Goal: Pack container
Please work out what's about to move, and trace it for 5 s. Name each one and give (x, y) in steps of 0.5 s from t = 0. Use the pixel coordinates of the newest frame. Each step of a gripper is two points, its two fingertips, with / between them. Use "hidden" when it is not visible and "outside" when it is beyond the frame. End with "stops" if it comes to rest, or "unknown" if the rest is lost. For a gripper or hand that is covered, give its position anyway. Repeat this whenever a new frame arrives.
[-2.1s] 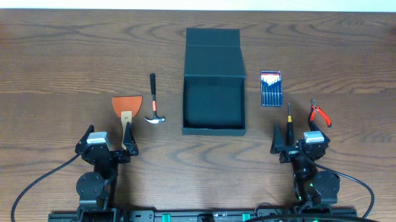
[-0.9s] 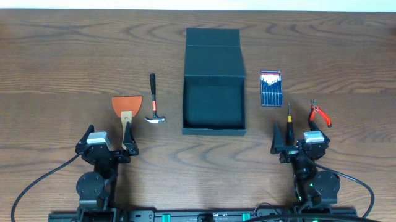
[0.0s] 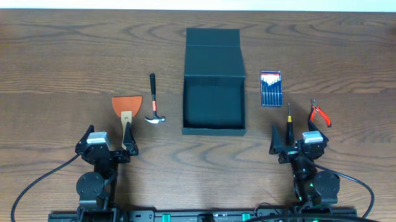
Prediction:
right gripper: (275, 125)/(309, 120) (273, 125)/(307, 120) (279, 115)/(314, 112) (287, 68)/(328, 72) (282, 65)/(322, 67) (269, 67)/(299, 67) (264, 73)/(293, 72) (261, 79)/(288, 77) (260, 82)/(287, 81) (261, 83)/(286, 82) (263, 83)/(284, 82)

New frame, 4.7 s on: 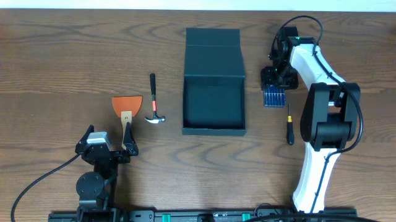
blue precision screwdriver set case: (273, 89) (273, 89) (271, 81) (273, 60) (249, 57) (214, 74) (216, 93) (219, 100) (223, 101) (223, 106) (223, 111)
right gripper: (263, 83)/(284, 82) (263, 83)/(284, 82) (260, 75)/(282, 75) (261, 56)/(285, 56) (237, 58)/(262, 53) (203, 78)/(225, 67) (206, 95)/(227, 90) (207, 100)/(230, 98) (210, 101)/(234, 101) (211, 105)/(234, 105) (211, 109)/(233, 109)

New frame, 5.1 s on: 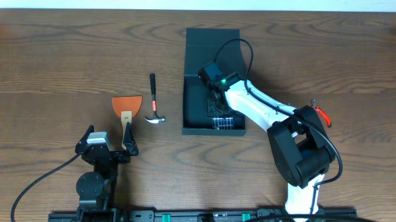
black and yellow screwdriver: (290, 125) (290, 125) (290, 125) hidden (290, 125) (290, 125) (290, 125) (290, 125) (290, 125) (288, 125) (284, 117)
right gripper: (211, 110)/(233, 110) (209, 110)/(235, 110) (207, 104)/(237, 104) (211, 73)/(243, 73) (241, 68)/(273, 66) (262, 70)/(295, 68) (280, 109)/(310, 109) (278, 123)/(305, 124) (274, 124)/(299, 126) (277, 123)/(295, 124) (281, 116)/(288, 116)

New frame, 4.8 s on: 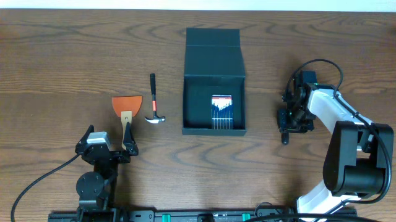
black and yellow screwdriver: (285, 125) (283, 105) (281, 86) (278, 66) (257, 80) (236, 94) (215, 108) (214, 109) (211, 110) (208, 111) (204, 111)
right gripper: (282, 123)/(289, 123) (279, 105)/(287, 105) (277, 88)/(285, 88) (274, 70)/(283, 70) (253, 83)/(262, 82) (232, 96)/(241, 95) (211, 109)/(220, 108) (210, 111)/(218, 110) (206, 111)/(216, 110) (211, 107)/(224, 106) (235, 90)/(249, 89)

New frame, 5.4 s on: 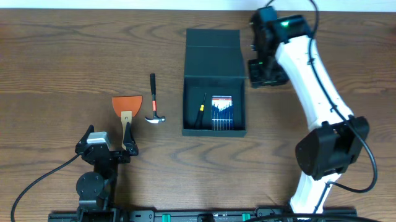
right gripper: (254, 76)/(270, 75) (282, 80)/(303, 78) (299, 92)/(326, 91) (300, 110)/(328, 111) (299, 112)/(326, 114) (297, 111)/(323, 114) (296, 110)/(321, 113) (296, 109)/(321, 112) (297, 108)/(321, 113) (300, 108)/(321, 114) (306, 109)/(325, 115)

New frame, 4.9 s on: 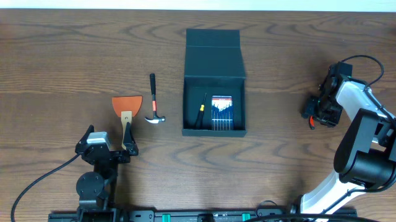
red-handled pliers: (319, 114) (319, 114) (319, 114) (319, 114) (320, 114) (318, 114) (317, 114) (314, 100) (304, 88) (266, 87) (227, 86)
right gripper: (306, 109)/(325, 115) (306, 109)/(325, 115) (306, 108)/(325, 114) (305, 107)/(324, 113) (305, 106)/(322, 113) (306, 107)/(322, 113) (307, 108)/(321, 113) (304, 94)/(319, 98) (294, 83)/(310, 86) (257, 84)/(272, 84) (219, 84)/(234, 82)

